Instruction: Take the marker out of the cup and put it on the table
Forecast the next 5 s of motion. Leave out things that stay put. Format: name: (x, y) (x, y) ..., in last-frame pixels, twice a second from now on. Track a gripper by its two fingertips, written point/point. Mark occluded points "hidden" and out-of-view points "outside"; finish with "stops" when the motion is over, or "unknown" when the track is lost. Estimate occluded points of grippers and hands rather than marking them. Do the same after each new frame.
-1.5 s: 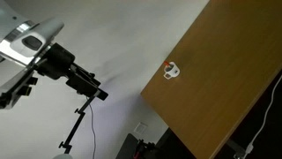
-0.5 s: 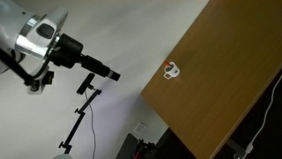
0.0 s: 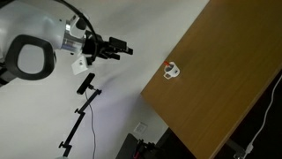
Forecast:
gripper: (132, 52)/(120, 57) (135, 46)/(124, 56) (139, 47)/(127, 57) (141, 49)/(130, 59) (146, 50)/(137, 60) (154, 51)/(145, 60) (158, 56)/(149, 65) (159, 58)/(150, 67) (160, 59)/(151, 68) (163, 62)/(156, 70) (166, 60)/(159, 68)

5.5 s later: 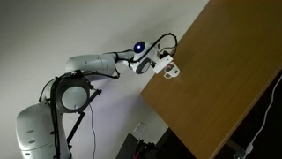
marker with red cap: (170, 68) (170, 68) (169, 66) (169, 65) (167, 64) (163, 61) (163, 66) (169, 77) (173, 89) (177, 95) (179, 97)
gripper: (168, 58)/(160, 66) (168, 60)/(163, 65) (167, 62)/(165, 65) (167, 61)/(165, 63) (163, 56)/(161, 58) (157, 53)/(155, 55) (158, 57)/(156, 59) (167, 69)/(164, 70) (174, 80)/(171, 81) (178, 87)/(175, 87) (181, 86)/(175, 87)

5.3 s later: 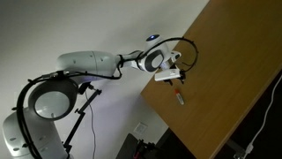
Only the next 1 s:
gripper: (183, 83)/(173, 85) (175, 72)/(162, 76) (167, 70)/(155, 74)

